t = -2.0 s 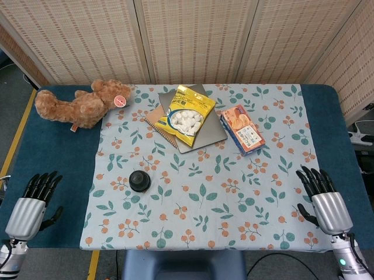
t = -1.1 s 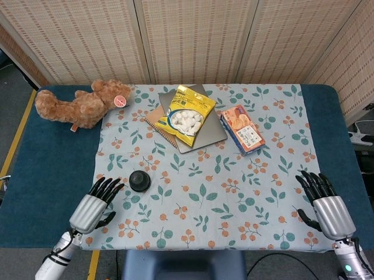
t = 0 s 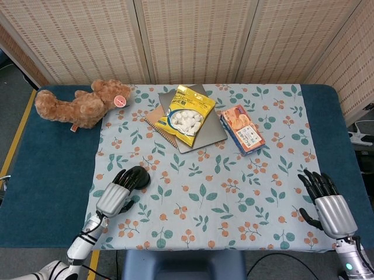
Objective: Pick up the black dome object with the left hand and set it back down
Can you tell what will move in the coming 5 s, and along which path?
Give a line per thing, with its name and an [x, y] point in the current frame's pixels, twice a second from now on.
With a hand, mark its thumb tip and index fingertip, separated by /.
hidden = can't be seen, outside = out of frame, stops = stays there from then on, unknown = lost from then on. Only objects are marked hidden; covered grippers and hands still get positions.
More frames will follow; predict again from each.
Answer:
black dome cover: [139, 177] [138, 175] [137, 174] [138, 173] [137, 172] [135, 167] [114, 152] [129, 166] [111, 149] [113, 160] [136, 178]
black round base with white dice: [140, 180] [139, 177] [139, 176] [139, 175] [139, 174] [136, 169] [117, 153] [132, 165] [115, 150] [116, 162] [138, 180]
left robot hand: [133, 201]/[142, 173] [133, 195]/[138, 170] [134, 190]/[137, 169] [137, 187]/[137, 168] [136, 184]/[136, 166] [133, 180]/[132, 161] [115, 165]/[108, 146] [126, 184]/[125, 170] [109, 161]/[104, 143] [110, 173]/[110, 153] [131, 190]/[141, 174]
right robot hand: [301, 209]/[299, 175] [300, 210]/[297, 176] [299, 211]/[296, 177] [298, 211]/[295, 178] [298, 212]/[294, 178] [296, 213]/[292, 179] [295, 214]/[290, 180] [294, 214]/[289, 180] [293, 215]/[287, 182] [292, 217]/[285, 183] [292, 218]/[285, 184]

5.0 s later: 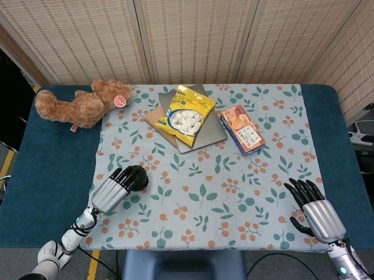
black dome cover: [137, 178] [132, 178] [130, 179] [133, 183] [132, 185] [131, 186] [130, 185] [130, 185] [130, 185] [131, 184] [132, 181]
black round base with white dice: [138, 180] [133, 180] [131, 181] [133, 184] stops
left robot hand: [131, 190]/[141, 174] [129, 190]/[136, 173] [127, 191]/[134, 174] [129, 197]/[137, 178] [129, 203]/[137, 181] [130, 199]/[137, 173] [126, 195]/[133, 170] [126, 195]/[133, 174] [126, 195]/[134, 174] [125, 194]/[133, 173] [126, 191]/[134, 169]

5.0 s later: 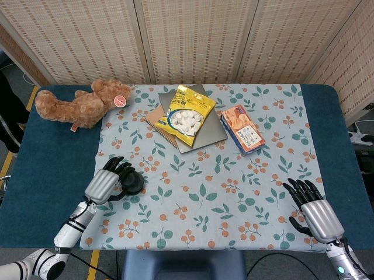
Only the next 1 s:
black dome cover: [132, 181] [106, 171] [108, 172]
left robot hand: [126, 191]/[134, 169] [102, 180]/[108, 159] [102, 185]/[109, 158]

